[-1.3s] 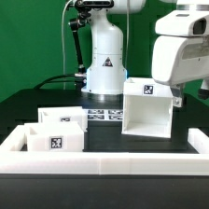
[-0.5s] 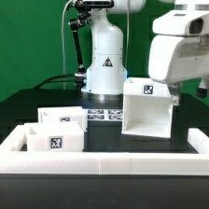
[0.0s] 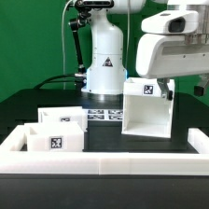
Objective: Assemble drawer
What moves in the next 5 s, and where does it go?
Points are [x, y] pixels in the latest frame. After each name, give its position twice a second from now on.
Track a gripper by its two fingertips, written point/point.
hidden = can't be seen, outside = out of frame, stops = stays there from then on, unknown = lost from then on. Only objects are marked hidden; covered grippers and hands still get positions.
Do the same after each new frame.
white drawer cabinet: [148, 107] [148, 107] [148, 107] [148, 107] [148, 107] [148, 107] [148, 107] [146, 107] [146, 110] [147, 114] [145, 121]
gripper: [170, 99]/[197, 95] [169, 97]/[201, 96] [162, 80]/[193, 79] [161, 78]/[192, 78] [158, 73]/[188, 73] [158, 86]/[186, 86] [159, 88]/[182, 88] [169, 88]/[172, 88] [170, 88]/[171, 88] [173, 92]/[174, 92] [174, 99]/[176, 99]

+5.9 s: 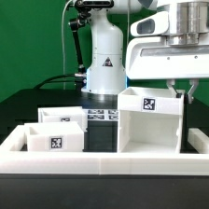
white drawer cabinet: [151, 125] [157, 124] [164, 122] [169, 122] [174, 123] [179, 126] [181, 127] stops
gripper: [182, 103]/[184, 103] [187, 103]/[189, 103] [186, 102]/[188, 103] [184, 103]/[185, 103] [184, 104]/[185, 105] [189, 108]/[190, 109] [191, 110]/[192, 111] [186, 106]/[203, 111] [176, 88]/[203, 85] [164, 85]/[200, 80] [151, 84]/[190, 75]

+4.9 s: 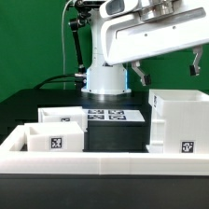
white drawer with knob: [55, 139] [55, 139] [55, 139] [55, 139] [55, 139] [55, 139] [55, 139] [55, 139] [56, 138] [60, 136] [63, 134]
gripper: [152, 84]/[190, 75] [125, 81]/[161, 74] [98, 88]/[133, 82] [85, 100]/[118, 95] [67, 114]/[99, 111] [64, 117]/[96, 113] [59, 131]/[90, 128] [57, 140]/[88, 138] [66, 140]/[87, 139] [76, 140]/[77, 139] [81, 137]/[83, 137]

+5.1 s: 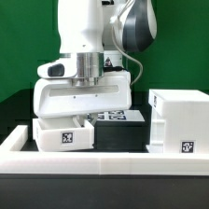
white drawer with knob: [64, 134] [63, 128] [79, 131] [88, 131] [97, 133] [104, 135] [112, 138] [110, 138] [106, 139] [112, 140] [119, 142]
gripper: [83, 135]/[85, 134] [82, 128]/[84, 128] [90, 129]/[92, 129] [97, 129]/[98, 129] [99, 130]/[99, 130] [97, 131]/[97, 130] [103, 132]/[103, 132] [105, 133]/[105, 132] [100, 133]/[100, 133] [102, 135]/[102, 134] [110, 137]/[110, 136]

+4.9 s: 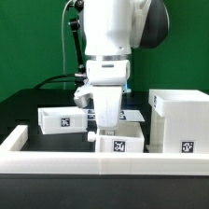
white drawer with knob: [119, 142] [122, 143] [136, 143] [135, 143] [136, 144] [138, 145] [143, 146] stops
gripper: [109, 137]/[109, 136] [112, 139]/[112, 138] [121, 139]/[121, 139] [121, 139]/[121, 139] [125, 139]/[125, 139] [126, 140]/[126, 139] [132, 141]/[131, 140] [131, 141]/[131, 140] [133, 144]/[132, 134] [130, 126]/[130, 116] [116, 119]/[117, 109]

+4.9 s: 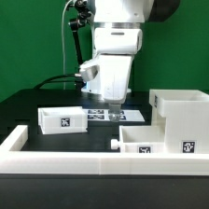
white drawer with knob: [142, 146] [142, 146] [142, 146] [142, 146] [143, 146] [149, 146] [154, 145] [159, 145] [165, 145] [172, 145] [175, 145]
gripper: [115, 119]/[117, 109] [102, 127]/[104, 117] [97, 141]/[99, 128] [103, 148]/[103, 135] [108, 151]/[106, 137] [120, 151]/[115, 138] [128, 151]/[124, 138] [131, 151]/[128, 137] [135, 151]/[130, 137] [151, 150]/[143, 136] [132, 149]/[125, 135]

